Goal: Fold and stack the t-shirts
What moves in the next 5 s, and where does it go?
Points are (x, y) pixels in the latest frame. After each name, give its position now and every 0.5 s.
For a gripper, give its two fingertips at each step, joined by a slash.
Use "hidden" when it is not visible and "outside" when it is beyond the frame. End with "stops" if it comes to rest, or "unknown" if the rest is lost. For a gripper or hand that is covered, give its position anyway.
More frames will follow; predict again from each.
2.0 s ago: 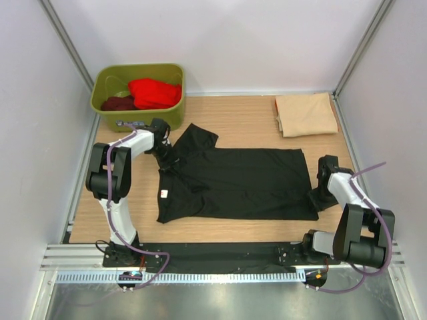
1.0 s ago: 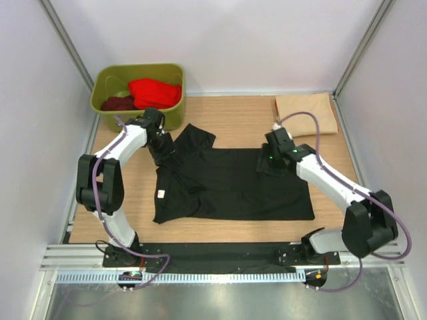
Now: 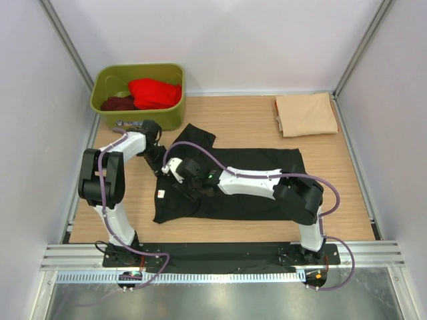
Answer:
robot's left gripper: (169, 178)/(176, 172) (172, 175)/(175, 173) (175, 169)/(175, 169) (178, 162)/(178, 162) (181, 157)/(181, 157) (185, 154)/(189, 152) (162, 162)/(171, 157) (156, 186)/(165, 180) (152, 195)/(161, 188) (150, 196)/(159, 190) (155, 201)/(164, 195)
robot's right gripper: (189, 193)/(194, 186) (191, 193)/(195, 186) (196, 186)/(196, 186) (203, 183)/(203, 183) (210, 178)/(210, 178) (206, 180)/(211, 177) (194, 179)/(200, 173) (196, 183)/(200, 178) (200, 174)/(200, 174) (212, 165)/(212, 165) (198, 177)/(204, 173)

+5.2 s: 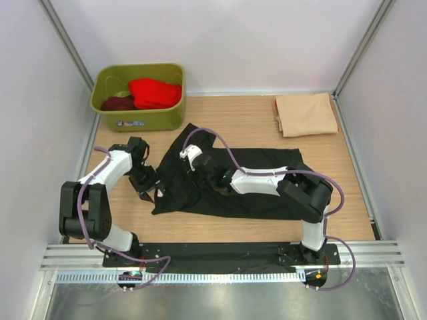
robot's left gripper: (154, 201)/(163, 195) (153, 202)/(162, 196) (152, 203)/(161, 196) (151, 202)/(160, 196) (150, 202)/(159, 196) (147, 201)/(156, 195) (156, 189)/(165, 183) (158, 190)/(167, 185) (146, 196)/(157, 190) (149, 200)/(159, 194) (152, 206)/(162, 197)
robot's right gripper: (195, 179)/(201, 174) (192, 183)/(197, 176) (198, 174)/(199, 173) (204, 168)/(204, 168) (210, 163)/(210, 163) (215, 165)/(215, 165) (201, 159)/(210, 157) (197, 161)/(204, 159) (211, 155)/(211, 155) (215, 157)/(215, 157) (220, 152)/(227, 153)

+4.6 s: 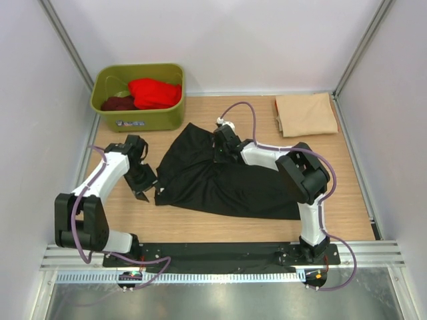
robot's left gripper: (150, 200)/(159, 194) (153, 204)/(163, 196) (155, 203)/(165, 195) (159, 201)/(160, 200) (154, 202)/(154, 202) (147, 202)/(157, 197) (157, 195)/(168, 190) (156, 209)/(156, 209) (148, 213)/(157, 208) (158, 176)/(170, 171) (159, 154)/(168, 148)
robot's right gripper: (215, 158)/(215, 158) (232, 150)/(239, 152) (288, 181)/(295, 185) (298, 200)/(302, 203) (304, 207)/(308, 209) (306, 207)/(310, 210) (301, 197)/(305, 200) (306, 207)/(310, 210) (307, 205)/(312, 209) (297, 172)/(307, 179) (280, 144)/(289, 149)

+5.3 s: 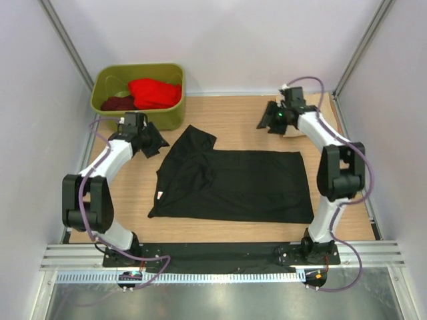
black t-shirt: (230, 183) (230, 183) (230, 183) (230, 183) (230, 183) (232, 185) (234, 190) stops
robot's left gripper: (160, 151)/(168, 144) (155, 158)/(162, 150) (154, 164)/(161, 155) (149, 163)/(156, 154) (148, 164)/(155, 154) (147, 168)/(154, 157) (159, 169)/(167, 159) (181, 176)/(192, 169) (186, 184)/(197, 179) (187, 182)/(196, 178) (186, 178)/(187, 178)
robot's right gripper: (257, 128)/(267, 132) (209, 129)/(218, 131) (200, 129)/(209, 128) (197, 134)/(198, 134) (200, 130)/(200, 130) (188, 168)/(188, 168) (199, 161)/(205, 159) (242, 147)/(248, 148) (278, 146)/(285, 150) (282, 147)/(288, 150) (287, 148)/(293, 152)

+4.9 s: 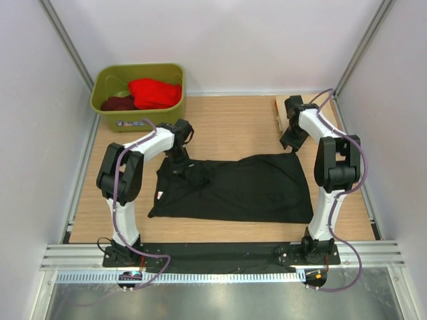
robot's left gripper: (187, 179)/(187, 179) (182, 171)/(190, 168) (185, 173)/(192, 172) (186, 175)/(187, 175) (184, 172)/(184, 172) (182, 170)/(182, 170) (181, 168)/(181, 168) (181, 167)/(181, 167) (174, 166)/(174, 166) (165, 170)/(165, 170) (162, 185)/(162, 185)
robot's right gripper: (286, 149)/(292, 153) (287, 145)/(293, 149) (287, 145)/(293, 148) (288, 145)/(293, 148) (291, 146)/(297, 149) (293, 150)/(298, 153) (293, 151)/(298, 155) (295, 155)/(296, 156) (303, 153)/(303, 153) (308, 158)/(308, 158) (309, 182)/(309, 182)

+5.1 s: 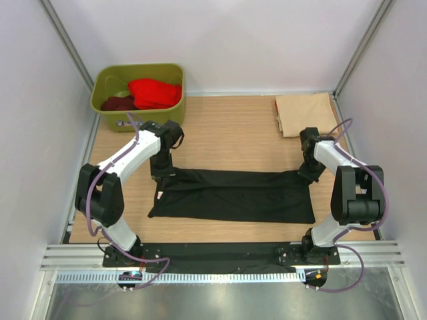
robot's left gripper: (162, 187)/(162, 187) (160, 193)/(167, 193) (177, 176)/(185, 175) (190, 191)/(197, 190) (193, 197)/(200, 196) (198, 202)/(205, 202) (198, 188)/(200, 188) (192, 191)/(192, 191) (201, 205)/(201, 205) (176, 171)/(181, 170) (162, 170)/(171, 167)
robot's right gripper: (309, 185)/(309, 185) (309, 188)/(312, 190) (300, 179)/(304, 182) (299, 188)/(302, 191) (299, 188)/(303, 190) (300, 185)/(303, 187) (300, 180)/(303, 182) (300, 178)/(303, 181) (300, 177)/(304, 180) (296, 168)/(305, 173) (301, 170)/(310, 175)

